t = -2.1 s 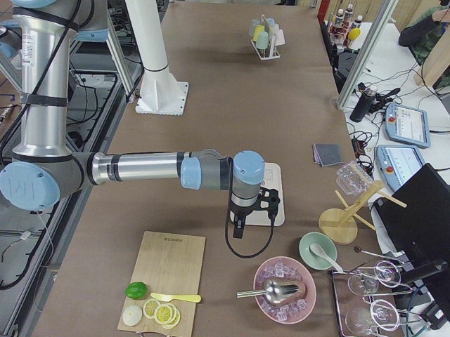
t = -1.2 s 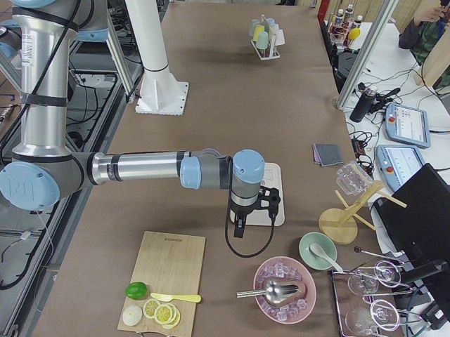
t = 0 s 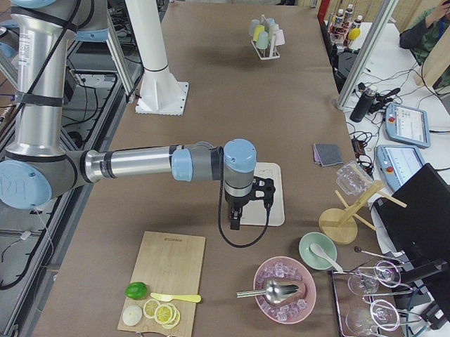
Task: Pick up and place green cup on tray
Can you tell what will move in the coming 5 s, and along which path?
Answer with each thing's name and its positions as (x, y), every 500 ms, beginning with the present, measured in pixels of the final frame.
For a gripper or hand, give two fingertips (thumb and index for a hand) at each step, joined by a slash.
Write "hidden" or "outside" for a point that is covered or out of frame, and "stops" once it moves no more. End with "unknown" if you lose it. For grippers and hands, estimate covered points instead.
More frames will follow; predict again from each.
person's hand: (446, 10)/(449, 4) (448, 13)/(449, 7) (448, 15)/(449, 10) stops
robot's left gripper: outside/(246, 1) outside outside/(264, 6) (269, 9)/(259, 19) (265, 21)/(251, 28) (271, 30)/(256, 31) (268, 36)/(254, 35) (269, 38)/(255, 36) stops
robot's right gripper: (238, 203)/(236, 227) (232, 208)/(229, 232) (232, 234)/(230, 259) (236, 227)/(236, 251) (244, 221)/(248, 243) (255, 216)/(260, 238) (257, 215)/(260, 236) (255, 218)/(258, 236) (256, 221)/(258, 232) stops

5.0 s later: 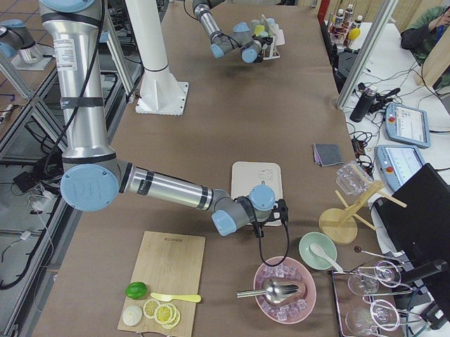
cream rectangular tray: (257, 194) (255, 190) (254, 185) (266, 158) (278, 131) (278, 115) (270, 108) (270, 104) stops
pale green cup: (262, 41) (262, 40) (262, 39) (262, 39) (262, 39) (262, 37) (262, 35) (262, 27) (259, 26) (256, 27) (255, 34)
robot's left gripper: (267, 41)/(254, 39) (267, 41)/(254, 39) (267, 42)/(255, 39) (267, 43)/(255, 40) (267, 44)/(255, 40) (266, 43)/(257, 40) (266, 40)/(257, 37) (266, 32)/(257, 29) (263, 27)/(253, 25) (256, 27)/(246, 27) (252, 37)/(244, 44)
robot's right gripper: (256, 222)/(257, 230) (256, 223)/(257, 229) (258, 214)/(259, 215) (266, 198)/(266, 199) (283, 161)/(283, 163) (278, 133)/(278, 134) (269, 128)/(269, 129) (268, 122)/(268, 123) (269, 118)/(269, 119) (270, 119)/(270, 120) (272, 115)/(272, 126)

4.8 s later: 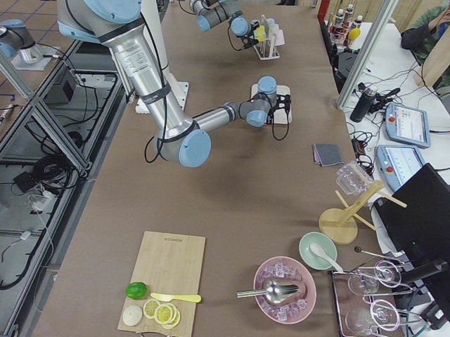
pale green cup: (254, 27) (256, 47) hidden hidden hidden hidden (284, 85) (284, 86) (285, 88) (282, 91) (280, 94)
robot's left gripper: (253, 32)/(244, 37) (253, 46)/(247, 55) (263, 67)/(260, 75) (279, 76)/(276, 83) (282, 85)/(280, 93) (282, 89)/(281, 96) (282, 89)/(282, 96) (282, 91)/(283, 97) (283, 92)/(285, 99) (284, 92)/(286, 99) (279, 96)/(281, 103)
robot's right gripper: (270, 117)/(270, 124) (279, 111)/(279, 126) (289, 126)/(291, 142) (294, 137)/(300, 151) (274, 163)/(278, 182) (253, 203)/(254, 227) (260, 206)/(262, 230) stops

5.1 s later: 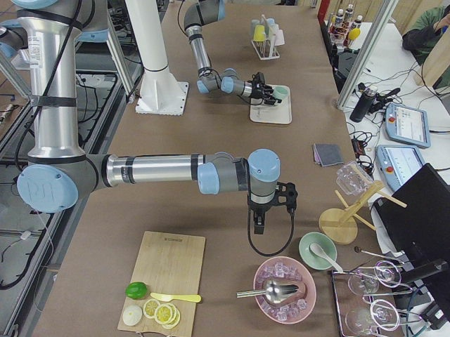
robot's left gripper: (278, 97)/(280, 104) (277, 97)/(279, 104) (277, 97)/(278, 104) (274, 97)/(276, 106) (272, 94)/(274, 104) (272, 90)/(273, 100) (272, 86)/(272, 96) (275, 82)/(272, 91) (289, 77)/(283, 87) (298, 64)/(293, 74) (304, 38)/(301, 48)
robot's right gripper: (258, 206)/(258, 230) (259, 205)/(258, 229) (258, 205)/(258, 230) (258, 206)/(258, 231) (258, 207)/(258, 231) (258, 206)/(258, 230) (257, 207)/(257, 232) (258, 208)/(257, 232) (254, 212)/(253, 236) (251, 215)/(249, 240) (252, 214)/(249, 240)

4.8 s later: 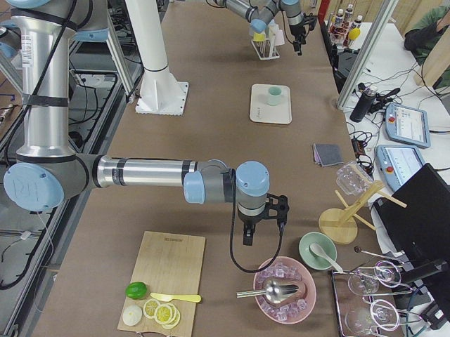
robot's left gripper: (302, 50)/(298, 60) (304, 20)/(302, 29) outside/(289, 5) outside outside outside outside/(243, 1) outside/(243, 1) outside/(241, 3) outside/(241, 5) outside/(245, 4)

